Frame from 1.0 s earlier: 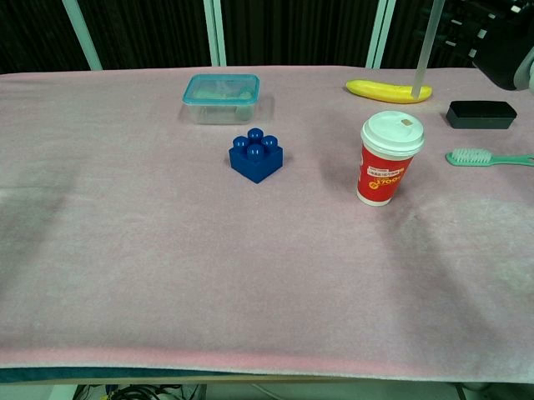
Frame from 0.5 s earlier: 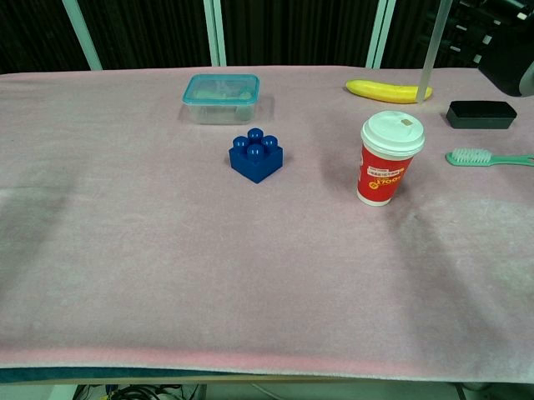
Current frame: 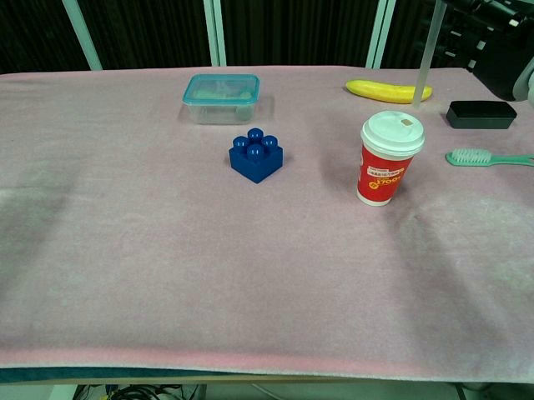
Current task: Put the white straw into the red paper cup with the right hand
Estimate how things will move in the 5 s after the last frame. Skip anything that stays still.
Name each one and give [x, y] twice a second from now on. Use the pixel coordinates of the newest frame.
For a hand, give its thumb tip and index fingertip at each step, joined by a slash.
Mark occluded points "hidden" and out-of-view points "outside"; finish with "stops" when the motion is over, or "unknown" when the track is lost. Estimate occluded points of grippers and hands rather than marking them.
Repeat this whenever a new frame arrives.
white straw: [436, 19] [429, 35] [427, 41] [424, 48] [421, 61] [417, 85] [413, 107] [412, 126] [415, 136] stops
red paper cup with white lid: [388, 157] [388, 157] [389, 157] [388, 157] [389, 158] [390, 159] [390, 159] [392, 160] [397, 163] stops
black five-fingered robot hand: [443, 0]/[437, 0] [432, 10]/[428, 8] [429, 17]/[425, 15] [427, 23]/[423, 22] [423, 38]/[419, 37] [419, 65]/[416, 62] [416, 91]/[415, 86] [415, 113]/[416, 107] [418, 117]/[420, 97] [452, 87]/[455, 58] outside

